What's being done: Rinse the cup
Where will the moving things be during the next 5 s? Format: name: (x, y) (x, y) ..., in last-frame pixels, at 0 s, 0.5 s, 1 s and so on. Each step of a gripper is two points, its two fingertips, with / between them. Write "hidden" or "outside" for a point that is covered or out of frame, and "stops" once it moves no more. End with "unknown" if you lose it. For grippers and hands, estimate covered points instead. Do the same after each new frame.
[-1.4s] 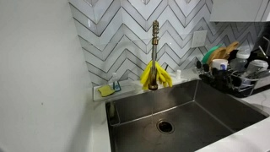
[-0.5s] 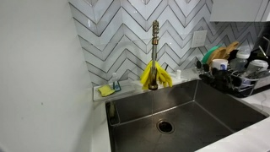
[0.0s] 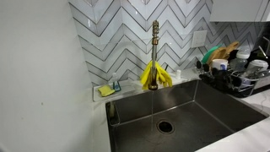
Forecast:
stainless steel cup: hidden hidden hidden hidden hidden hidden hidden hidden hidden (248, 102) (227, 101)
gripper: outside outside outside outside outside outside outside (268, 92)/(268, 92) (255, 89)/(254, 89) (255, 90)/(254, 89) (228, 95)/(227, 94)

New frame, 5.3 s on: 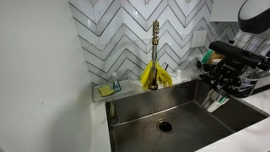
stainless steel cup: (215, 100) (207, 100) (199, 99) (182, 98) (175, 97) (169, 98) (162, 98) (156, 98) (154, 98) (150, 99) (150, 99)
yellow rubber gloves: (156, 76) (156, 76) (156, 76) (156, 76) (156, 76) (155, 76) (153, 76) (151, 75) (150, 74) stops
gripper: (213, 91)/(212, 90) (213, 91)/(213, 90) (196, 92)/(195, 91) (177, 90)/(177, 90) (175, 90)/(175, 89) (169, 91)/(169, 91) (161, 90)/(161, 90) (157, 91)/(157, 91) (154, 92)/(154, 91) (151, 92)/(151, 92) (151, 92)/(151, 92)

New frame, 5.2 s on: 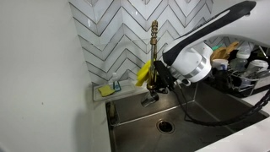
stainless steel cup: (150, 99) (151, 100) (164, 107) (185, 106) (195, 104) (196, 104) (211, 99) (238, 94) (262, 97) hidden hidden
yellow rubber gloves: (148, 73) (149, 74) (153, 75) stops
gripper: (151, 92)/(151, 92) (151, 92)/(151, 92) (162, 101)/(162, 100) (182, 100)/(181, 100) (193, 94)/(192, 94) (192, 96)/(191, 95) (203, 90)/(202, 90) (233, 85)/(233, 85) (267, 88)/(266, 88) outside outside

